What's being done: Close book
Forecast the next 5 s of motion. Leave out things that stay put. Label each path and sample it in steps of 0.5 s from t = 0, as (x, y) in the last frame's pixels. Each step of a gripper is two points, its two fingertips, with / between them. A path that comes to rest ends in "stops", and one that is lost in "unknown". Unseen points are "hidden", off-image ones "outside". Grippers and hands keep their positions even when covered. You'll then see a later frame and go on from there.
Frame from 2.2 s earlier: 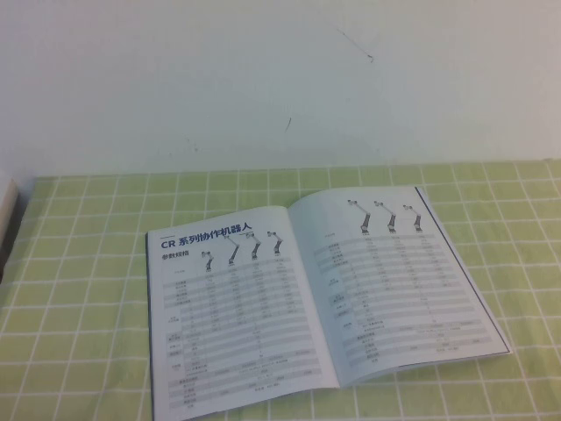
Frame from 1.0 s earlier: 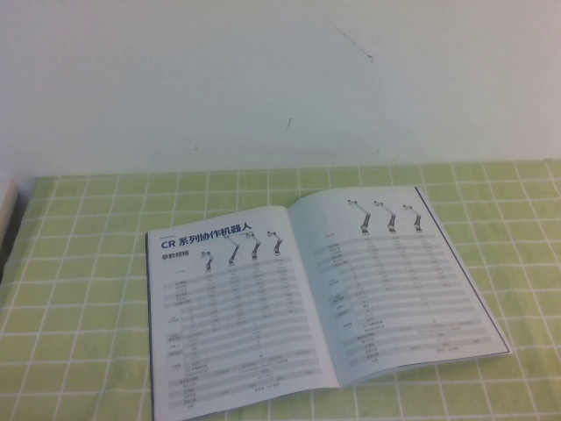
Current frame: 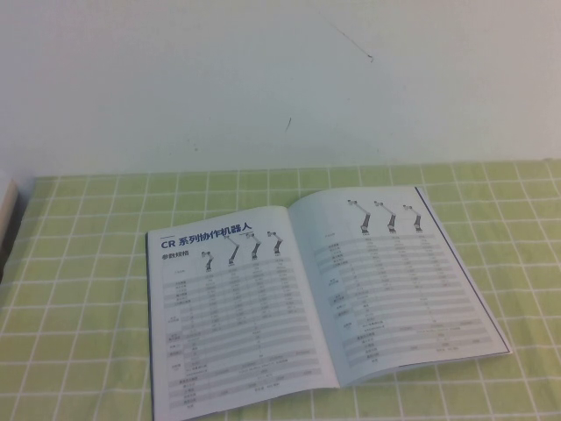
dark blue booklet: (316, 298) (316, 298) (316, 298) (316, 298) (316, 298) (316, 298) (315, 298) (324, 294) (328, 289) (316, 283) (310, 281)
left gripper: outside outside (85, 350)/(82, 332) (131, 340)/(131, 324) (161, 329)/(163, 316) (166, 318)/(169, 307) (169, 315)/(171, 303) (210, 315)/(213, 304) (275, 295)/(278, 284) (337, 254)/(340, 242) (309, 245)/(314, 234)
right gripper: outside outside outside outside (413, 317)/(410, 292) (414, 332)/(411, 308) (413, 336)/(409, 314) (412, 334)/(408, 314) (408, 332)/(403, 314) (434, 303)/(427, 284) (487, 270)/(476, 251)

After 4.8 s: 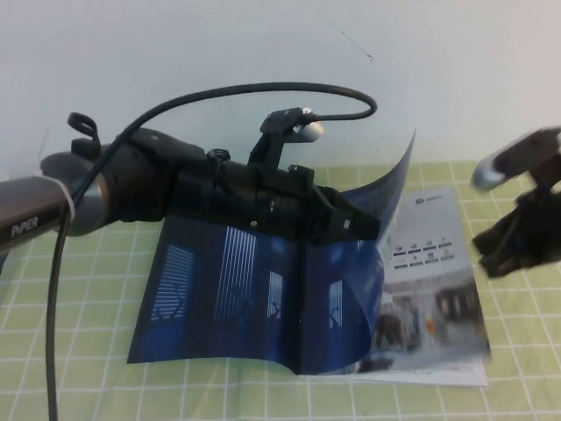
dark blue booklet: (312, 278) (309, 284) (314, 282) (339, 268) (360, 273) (380, 282) (392, 289) stops
left gripper: (376, 236)/(380, 224) (227, 257)/(234, 246) (182, 264)/(188, 252) (226, 253)/(231, 241) (205, 259)/(211, 241) (167, 270)/(174, 243) (107, 344)/(115, 262) (87, 419)/(91, 329) (79, 419)/(89, 370) (35, 419)/(42, 390) (9, 419)/(13, 403)
right gripper: (482, 264)/(474, 241) (484, 294)/(471, 279) (455, 365)/(446, 354) (458, 364)/(449, 354) outside outside outside outside outside outside outside

